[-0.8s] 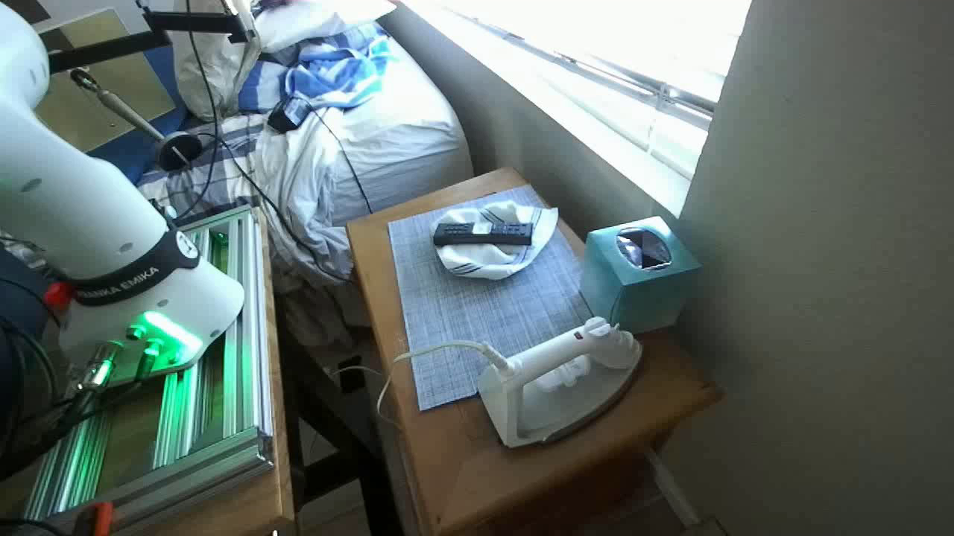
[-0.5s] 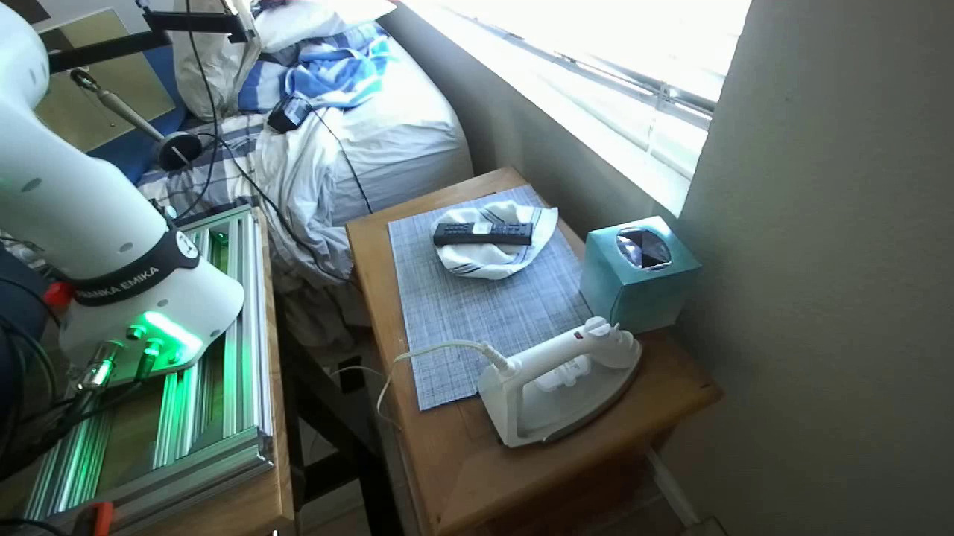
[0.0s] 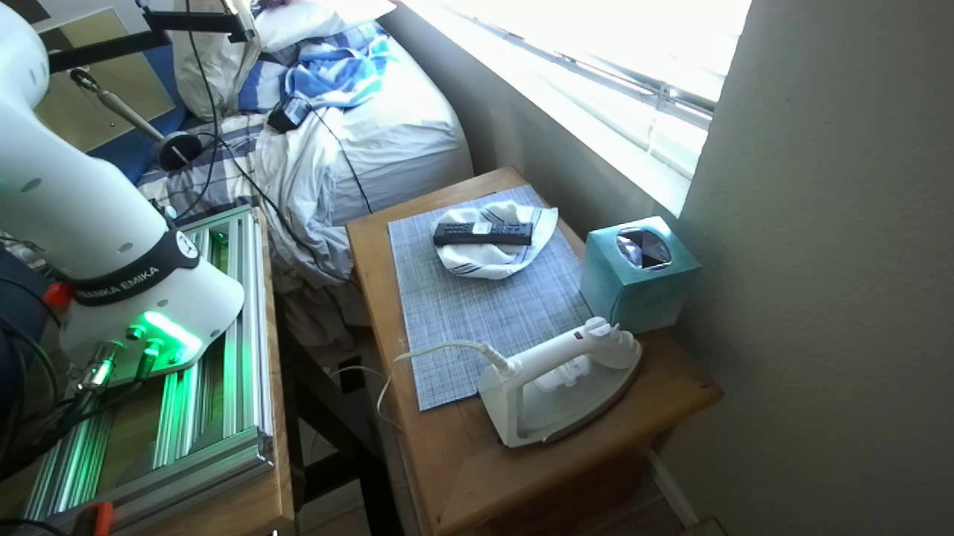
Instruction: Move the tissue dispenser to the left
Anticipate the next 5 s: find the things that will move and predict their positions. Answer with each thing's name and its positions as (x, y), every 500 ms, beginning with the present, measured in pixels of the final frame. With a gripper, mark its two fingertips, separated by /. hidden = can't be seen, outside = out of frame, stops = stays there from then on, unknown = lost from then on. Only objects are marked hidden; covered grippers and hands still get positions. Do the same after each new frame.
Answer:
teal tissue box: (637, 277) (637, 277) (637, 277) (637, 277) (637, 277) (637, 277) (637, 277) (637, 277) (637, 277) (643, 279) (604, 261)
gripper: outside outside (556, 67)/(533, 26) (562, 118)/(539, 75) (604, 189)/(569, 146) (610, 215)/(576, 176) (623, 245)/(589, 210) (628, 252)/(596, 223) (634, 247)/(609, 226) (627, 246)/(621, 241) (613, 242)/(610, 240)

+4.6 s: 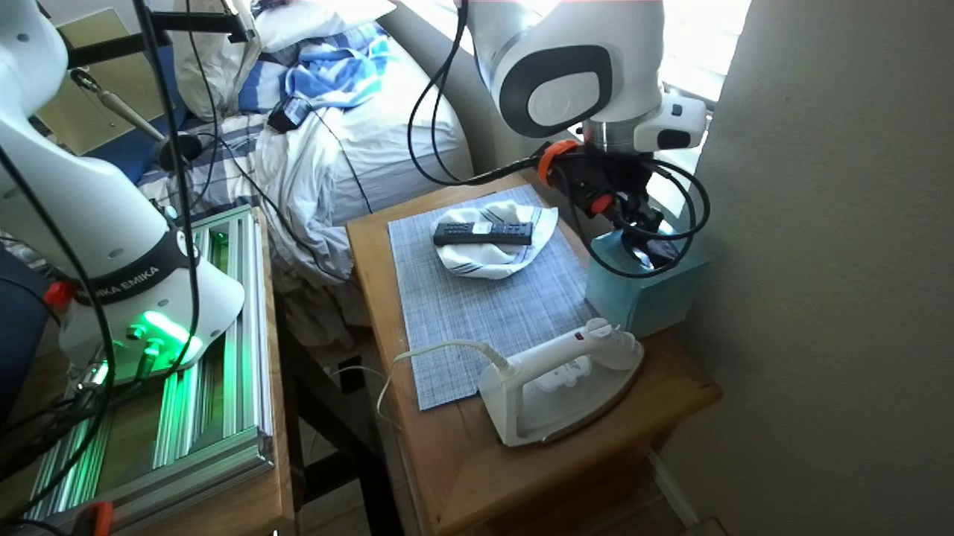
teal tissue box: (644, 280) (594, 256) (545, 232) (491, 199) (449, 153) (463, 138) (471, 139) (473, 146) (486, 148) (489, 152) (485, 158)
gripper: (625, 245)/(622, 242) (603, 238)/(601, 236) (544, 219)/(541, 217) (465, 168)/(463, 168) (418, 134)/(415, 134) (434, 122)/(431, 123) (448, 125)/(445, 125) (445, 138)/(442, 138) (465, 137)/(463, 138) (461, 146)/(459, 147) (458, 149)/(456, 150)

